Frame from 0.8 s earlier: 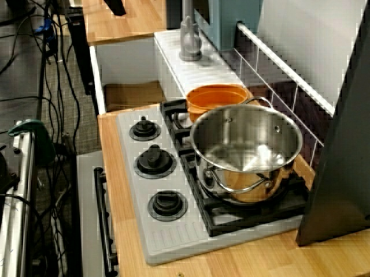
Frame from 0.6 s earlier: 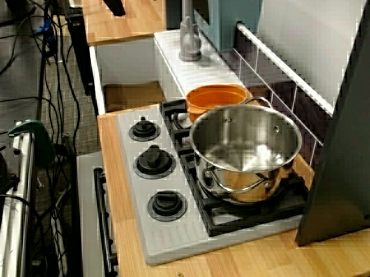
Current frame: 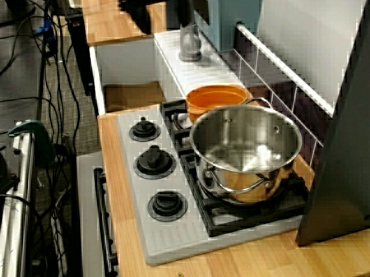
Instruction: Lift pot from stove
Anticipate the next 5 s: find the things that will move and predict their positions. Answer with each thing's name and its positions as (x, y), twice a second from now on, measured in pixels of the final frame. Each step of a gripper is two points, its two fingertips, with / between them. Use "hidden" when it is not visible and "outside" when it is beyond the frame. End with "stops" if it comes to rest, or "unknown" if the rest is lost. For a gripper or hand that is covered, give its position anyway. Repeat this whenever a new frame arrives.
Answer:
orange plastic pot: (217, 104) (217, 104) (217, 104) (217, 104) (217, 104) (217, 104) (215, 103) (213, 102) (206, 70) (199, 36) (197, 15)
black robot gripper: (146, 33)/(186, 25) (162, 46)/(196, 42) (179, 60)/(207, 59) (186, 73)/(214, 75) (180, 84)/(208, 88) (174, 95)/(202, 100) (176, 96)/(196, 99) (181, 94)/(191, 95) (174, 65)/(182, 64) (165, 33)/(174, 30) outside

